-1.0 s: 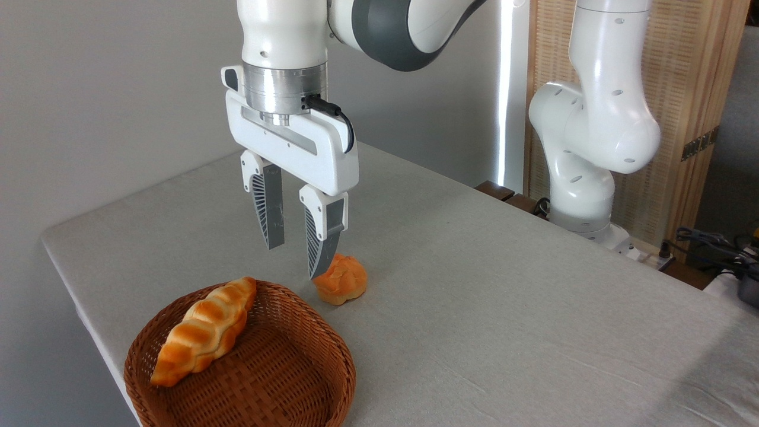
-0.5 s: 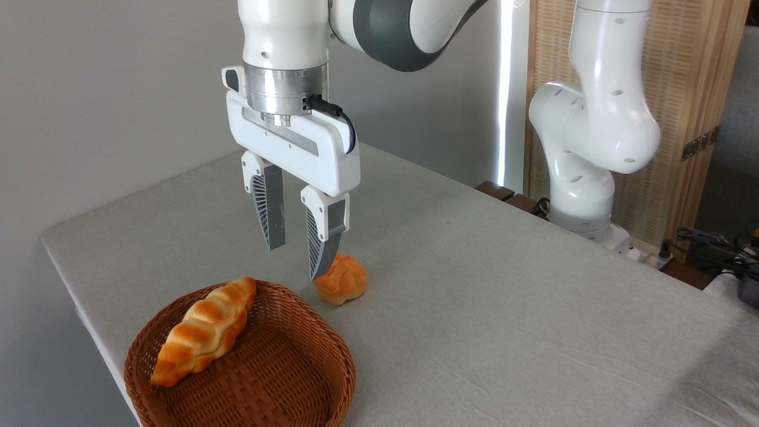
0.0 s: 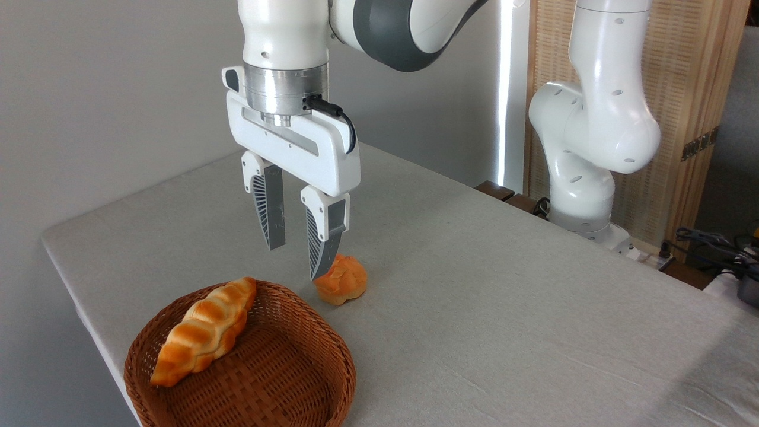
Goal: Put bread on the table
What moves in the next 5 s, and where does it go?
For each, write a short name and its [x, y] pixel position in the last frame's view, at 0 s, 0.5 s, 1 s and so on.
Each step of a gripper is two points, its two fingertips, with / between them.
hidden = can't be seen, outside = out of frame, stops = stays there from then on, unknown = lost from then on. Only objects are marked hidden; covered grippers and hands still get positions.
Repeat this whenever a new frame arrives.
robot gripper: [277, 247]/[318, 278] [277, 247]/[318, 278] [277, 247]/[317, 278] [263, 257]/[302, 289] [235, 277]/[273, 312] [217, 288]/[253, 324] [209, 296]/[245, 333] [209, 302]/[243, 339] [208, 307]/[242, 346] [210, 307]/[238, 343] [213, 311]/[231, 339]

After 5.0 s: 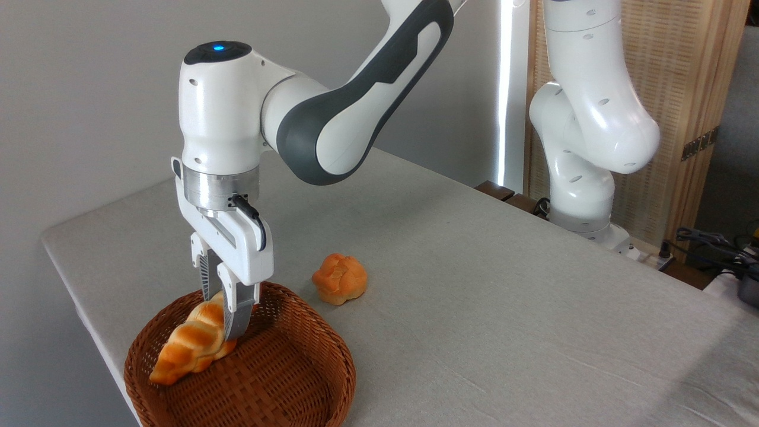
long braided bread: [205, 332] [206, 333] [197, 325] [241, 281] [314, 261] [361, 259] [367, 271] [405, 300] [467, 328] stops
robot gripper: [213, 311]/[231, 339] [212, 314]/[228, 337] [209, 306]/[219, 324] [250, 262]/[263, 278] [321, 244]/[336, 259] [367, 239]/[381, 251] [368, 249]/[389, 263] [358, 249]/[393, 270] [332, 234]/[374, 266] [302, 224]/[341, 257] [296, 235]/[336, 268]

